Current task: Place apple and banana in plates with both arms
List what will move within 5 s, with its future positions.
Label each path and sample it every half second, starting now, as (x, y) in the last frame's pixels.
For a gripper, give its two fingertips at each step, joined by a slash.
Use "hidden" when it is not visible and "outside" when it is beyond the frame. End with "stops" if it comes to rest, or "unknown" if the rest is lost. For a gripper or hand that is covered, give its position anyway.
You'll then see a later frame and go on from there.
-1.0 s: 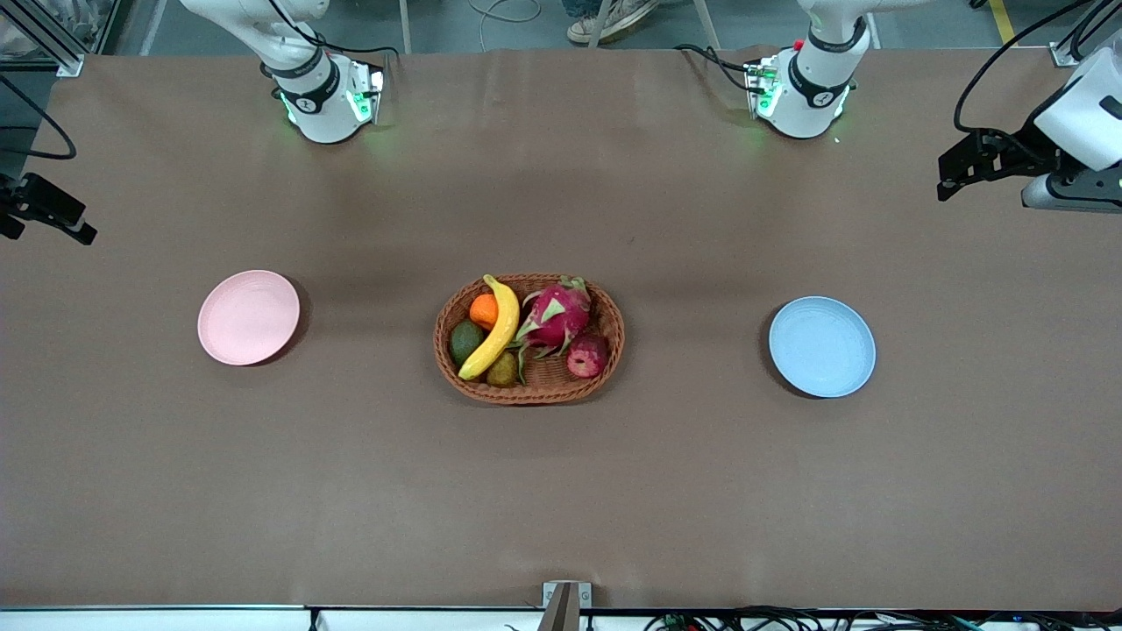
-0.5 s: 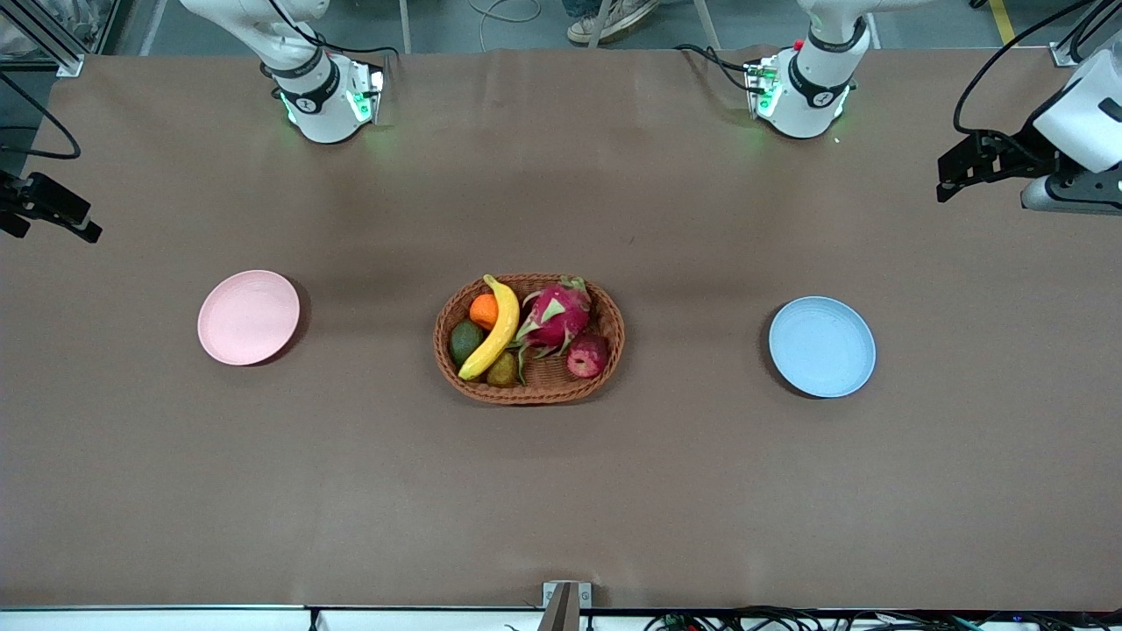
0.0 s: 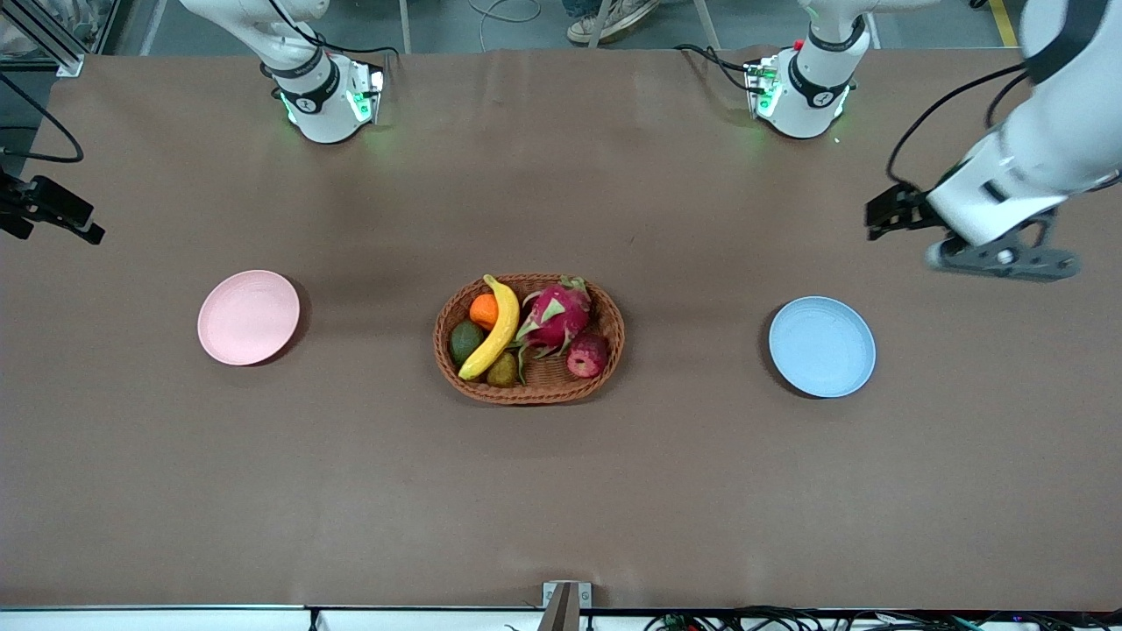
red apple: (587, 358) (587, 358) (587, 358) (587, 358) (587, 358) (587, 358) (589, 360) (652, 364) (770, 366) (812, 352) (812, 342)
robot's left gripper: (873, 234)/(944, 242) (736, 278)/(796, 273) (630, 328)/(679, 310) (579, 356)/(616, 328) (572, 367)/(604, 335) (571, 366)/(600, 336) (570, 369)/(596, 343) (631, 369)/(659, 340) (762, 373)/(797, 351) (808, 358)/(842, 342) (799, 349)/(833, 332)
robot's right gripper: (34, 235)/(100, 240) (98, 255)/(162, 254) (225, 303)/(283, 297) (372, 318)/(423, 329) (455, 331)/(496, 351) (468, 336)/(501, 354) (474, 335)/(505, 353) (481, 334)/(510, 351) (485, 336)/(510, 351) (487, 338)/(509, 350) (493, 342)/(509, 352)

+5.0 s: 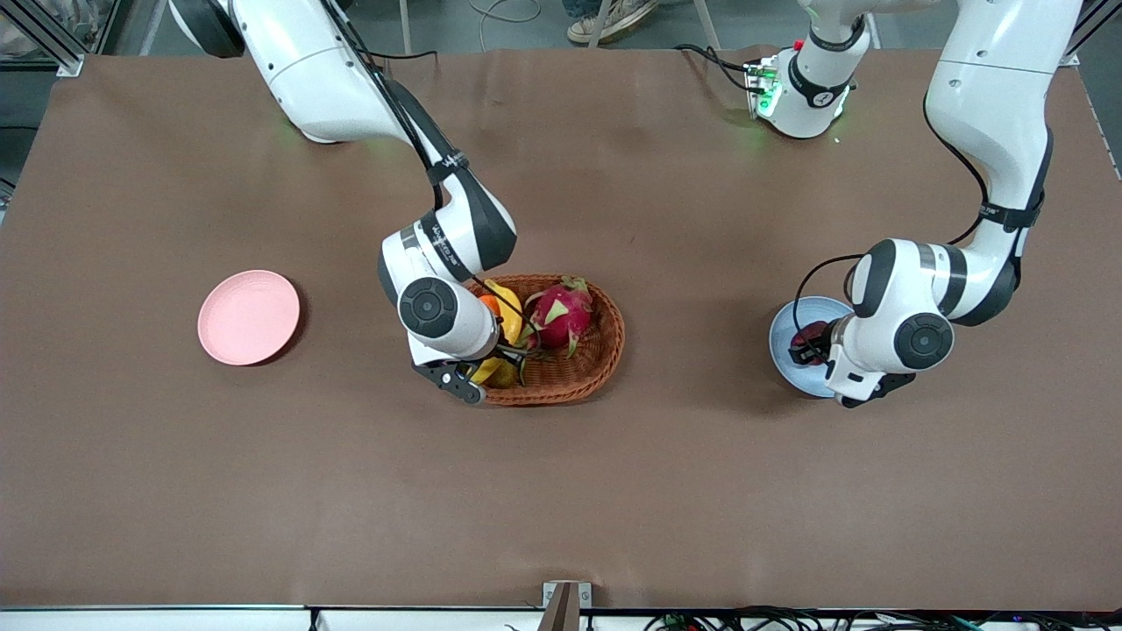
yellow banana: (500, 333) (375, 344) (302, 335) (244, 318) (231, 317) (235, 320) (241, 322) stops
robot's left gripper: (799, 349)/(833, 332) (810, 368)/(854, 347) (864, 347)/(921, 327) (935, 256)/(1012, 252) (928, 213)/(1005, 212) stops
robot's right gripper: (493, 342)/(509, 352) (394, 347)/(413, 354) (233, 343)/(253, 346) (223, 320)/(242, 320) (236, 325)/(254, 324) (235, 324)/(253, 324) (239, 325)/(261, 325) (171, 325)/(219, 325) (38, 292)/(104, 295) (4, 279)/(75, 283) (6, 258)/(76, 262)

